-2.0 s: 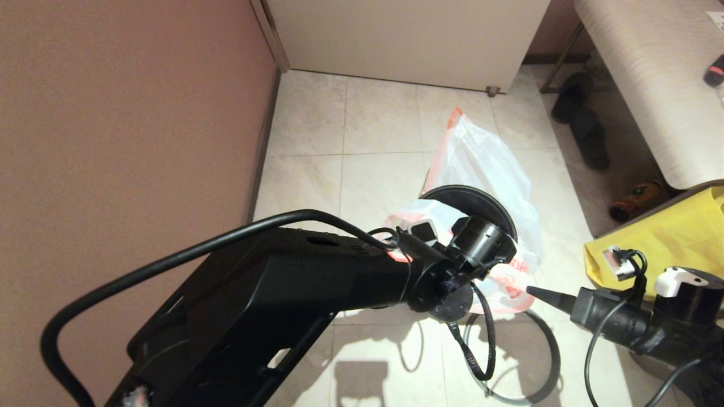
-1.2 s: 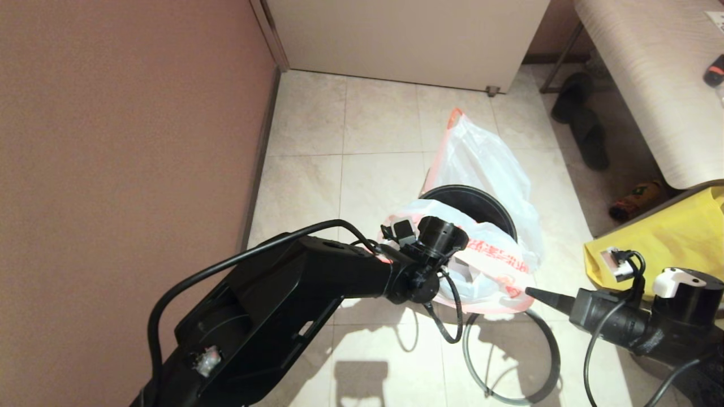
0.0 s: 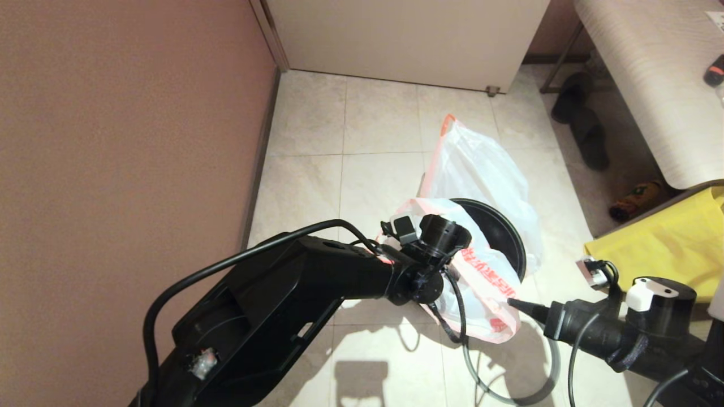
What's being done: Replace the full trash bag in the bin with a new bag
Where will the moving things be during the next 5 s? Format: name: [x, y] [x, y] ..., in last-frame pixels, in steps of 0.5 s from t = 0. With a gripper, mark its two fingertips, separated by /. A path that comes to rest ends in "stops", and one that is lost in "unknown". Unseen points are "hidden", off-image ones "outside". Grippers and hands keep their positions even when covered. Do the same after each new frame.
white bag with red print: [457, 269] [450, 262] [450, 256] [450, 256] [450, 256] [461, 259] [466, 263] [464, 268] [461, 273] [458, 279] [460, 313]
black trash bin: [464, 253] [455, 248] [451, 246] [449, 245] [448, 245] [461, 248] [467, 250] [465, 254] [464, 259] [464, 264] [454, 297]
robot's left gripper: [412, 259]/[417, 257] [405, 251]/[411, 250] [406, 245]/[411, 243] [405, 243]/[410, 241] [409, 246]/[414, 244] [416, 245]/[422, 243] [418, 261]/[424, 260] [413, 272]/[419, 271] [416, 282]/[423, 281] [420, 296]/[427, 296] [405, 312]/[411, 312]
robot's right gripper: [511, 303]/[511, 303] [502, 318]/[503, 318] [501, 326]/[501, 326] [510, 325]/[511, 325] [503, 323]/[504, 323] [506, 315]/[506, 315] [515, 300]/[516, 300] [527, 292]/[528, 292] [527, 292]/[528, 292] [526, 282]/[527, 283] [532, 275]/[533, 276]

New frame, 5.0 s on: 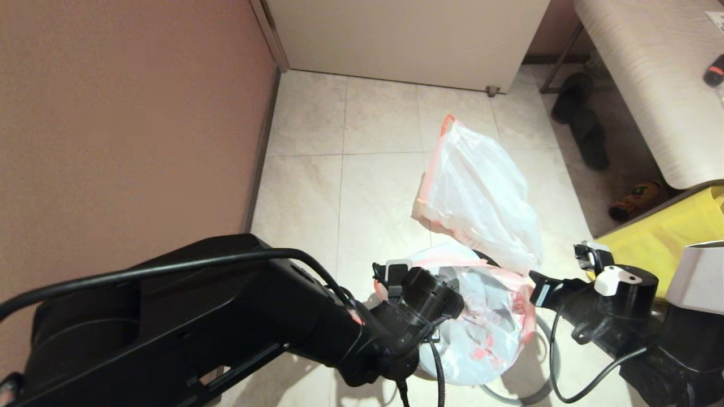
white bag with red print: [460, 313] [461, 314] [460, 312] [461, 315] [462, 319] [458, 322] [455, 326] [453, 329] [453, 334] [454, 339] [451, 343]
black trash bin: [454, 297] [455, 301] [455, 300] [455, 302] [455, 304] [452, 307] [450, 310] [448, 313] [448, 319] [448, 324] [446, 327]
robot's left gripper: [405, 312]/[411, 312] [401, 309]/[407, 309] [400, 308]/[406, 307] [403, 309]/[408, 309] [401, 314]/[407, 314] [403, 317]/[409, 317] [402, 317]/[408, 317] [394, 326]/[400, 327] stops
robot's right gripper: [532, 275]/[533, 276] [531, 279]/[532, 279] [531, 283]/[531, 283] [521, 306]/[522, 306] [524, 298]/[525, 298] [522, 302]/[523, 302] [518, 311]/[519, 311] [521, 306]/[522, 306] [522, 303]/[523, 303] [514, 315]/[515, 315] [507, 324]/[508, 324]

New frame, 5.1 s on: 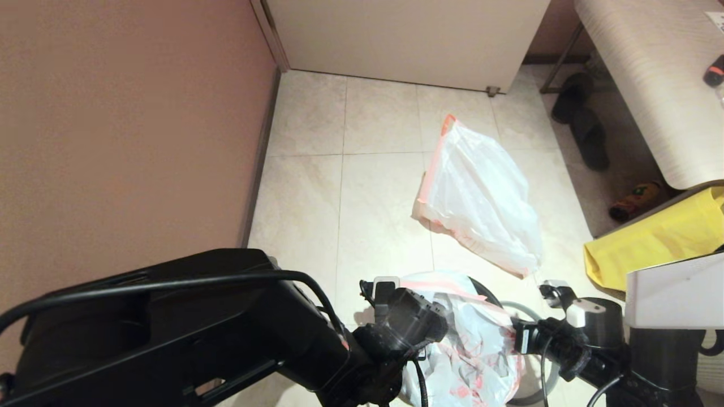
white bag with red print: [450, 344] [456, 341] [460, 340] [465, 342] [471, 351] [468, 353] [459, 342] [450, 330] [444, 323] [438, 322] [429, 314]
black trash bin: [446, 328] [448, 327] [451, 326] [456, 327] [461, 336] [457, 340] [451, 332] [444, 324] [440, 318] [434, 317] [427, 311]
robot's left gripper: [396, 327]/[401, 327] [403, 326]/[409, 327] [402, 325]/[408, 326] [414, 321]/[420, 322] [412, 338]/[419, 340] [413, 352]/[420, 353] [411, 344]/[418, 345] [393, 318]/[399, 318] [386, 300]/[392, 300] [386, 306]/[392, 306] [372, 301]/[378, 301]
robot's right gripper: [507, 323]/[508, 323] [514, 291]/[515, 291] [494, 298]/[495, 298] [485, 321]/[486, 321] [493, 299]/[494, 299] [498, 290]/[498, 290] [504, 288]/[505, 288] [506, 294]/[507, 294] [498, 307]/[499, 307] [497, 293]/[498, 293] [482, 270]/[483, 270]

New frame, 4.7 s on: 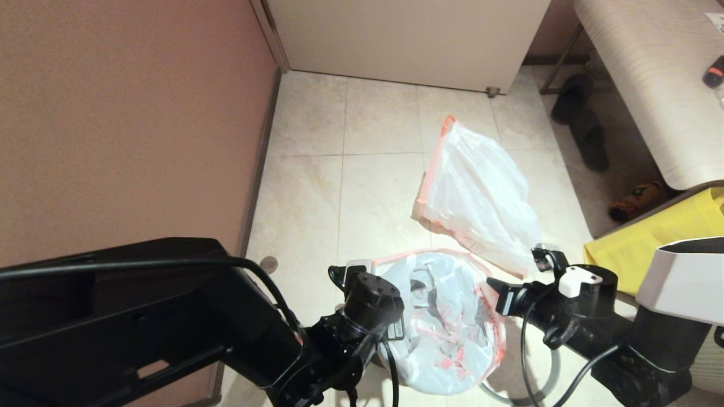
white bag with red print: [432, 321] [426, 308] [423, 307] [422, 307] [420, 309] [416, 308] [413, 301] [409, 294] [400, 285] [383, 273] [374, 266]
black trash bin: [430, 317] [424, 307] [421, 306] [420, 306] [418, 307] [414, 306] [411, 300] [407, 295] [398, 287] [382, 276] [374, 270]
robot's left gripper: [379, 307]/[385, 307] [367, 299]/[372, 299] [366, 298]/[371, 298] [363, 304]/[368, 304] [359, 305]/[364, 305] [358, 306]/[362, 305] [359, 302]/[363, 301] [355, 294]/[360, 293] [342, 267]/[346, 266] [319, 265]/[323, 264] [316, 264]/[321, 263]
robot's right gripper: [491, 281]/[491, 281] [470, 265]/[471, 265] [451, 246]/[452, 245] [451, 237]/[452, 237] [461, 253]/[462, 252] [481, 276]/[481, 276] [490, 299]/[491, 298] [506, 331]/[507, 330] [543, 315]/[544, 315] [590, 318]/[592, 318] [554, 298]/[556, 297]

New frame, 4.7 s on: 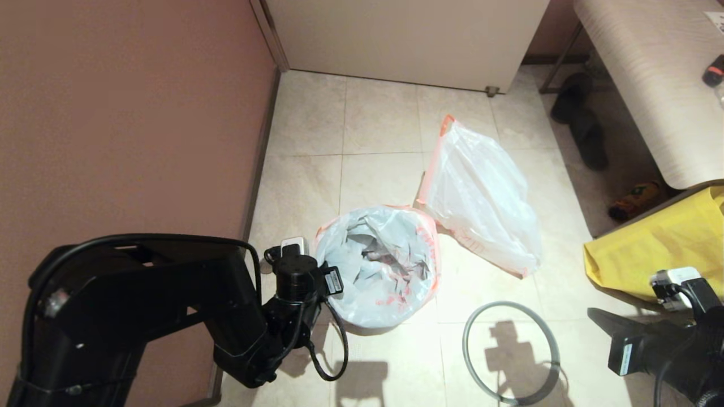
robot's left gripper: [318, 264]/[322, 264] [317, 266]/[321, 265] [310, 263]/[336, 259] [296, 228]/[339, 226] [297, 188]/[298, 188] [304, 179]/[304, 179] [310, 182]/[311, 182] [312, 185]/[313, 185] stops
robot's right gripper: [589, 311]/[590, 310] [517, 299]/[518, 298] [460, 298]/[461, 297] [458, 294]/[458, 294] [452, 276]/[453, 276] [447, 272]/[448, 272] [435, 266]/[436, 265] [429, 258]/[430, 257] [435, 259]/[436, 259] [439, 258]/[440, 258] [438, 267]/[439, 267]

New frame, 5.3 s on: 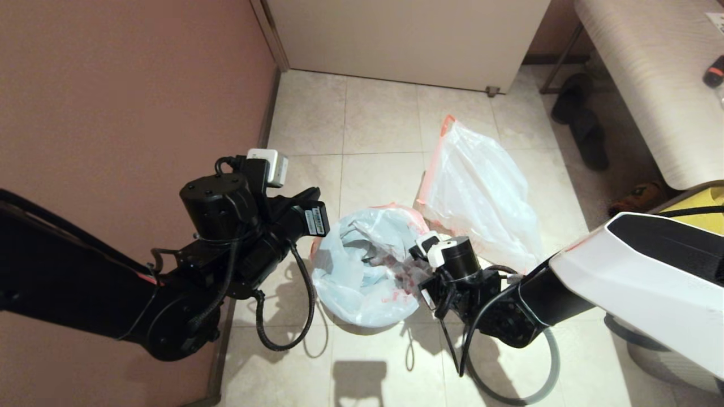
grey bin ring: [511, 353] [511, 353] [511, 353] [511, 353] [511, 353] [511, 353] [511, 353] [515, 348] [519, 343] stops
robot's left gripper: [314, 191]/[315, 191] [316, 193]/[317, 193] [321, 197]/[322, 198] [327, 197]/[328, 198] [334, 208]/[335, 209] [340, 218]/[341, 219] [343, 224]/[343, 225] [344, 229]/[345, 229] [345, 233]/[346, 233] stops
robot's right gripper: [438, 272]/[439, 272] [438, 271]/[438, 271] [455, 275]/[456, 274] [548, 300]/[549, 299] [580, 327]/[581, 327] [573, 331]/[573, 331] [547, 327]/[547, 326] [537, 325]/[544, 319] [531, 324]/[550, 308] [535, 321]/[560, 302] [543, 316]/[559, 305]

